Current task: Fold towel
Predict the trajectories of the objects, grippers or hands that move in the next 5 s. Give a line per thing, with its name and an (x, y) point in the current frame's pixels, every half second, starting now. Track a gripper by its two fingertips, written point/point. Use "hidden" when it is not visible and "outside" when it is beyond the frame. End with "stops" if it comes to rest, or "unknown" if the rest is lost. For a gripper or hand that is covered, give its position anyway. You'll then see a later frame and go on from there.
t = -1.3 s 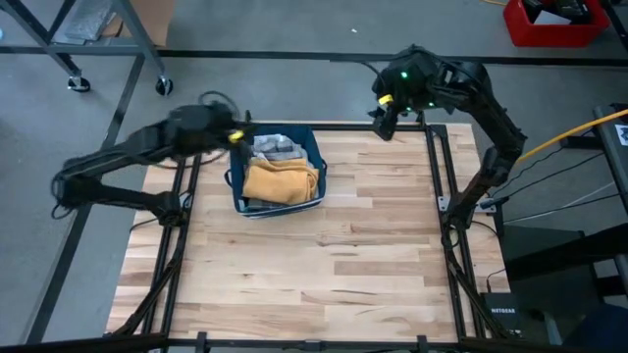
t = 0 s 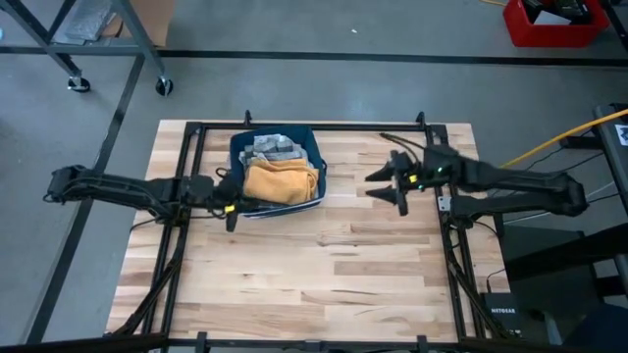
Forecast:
robot's left gripper: (261, 204)/(261, 204) (261, 209)/(261, 209) (256, 215)/(256, 215) (256, 215)/(256, 215) (256, 215)/(256, 215) (254, 213)/(254, 213) (247, 211)/(247, 211) stops
robot's right gripper: (366, 192)/(366, 179) (360, 202)/(359, 190) (363, 202)/(364, 192) (370, 209)/(372, 201) (371, 206)/(376, 197) (373, 204)/(377, 195) (377, 197)/(379, 188) (382, 193)/(383, 183) (388, 189)/(388, 180) stops

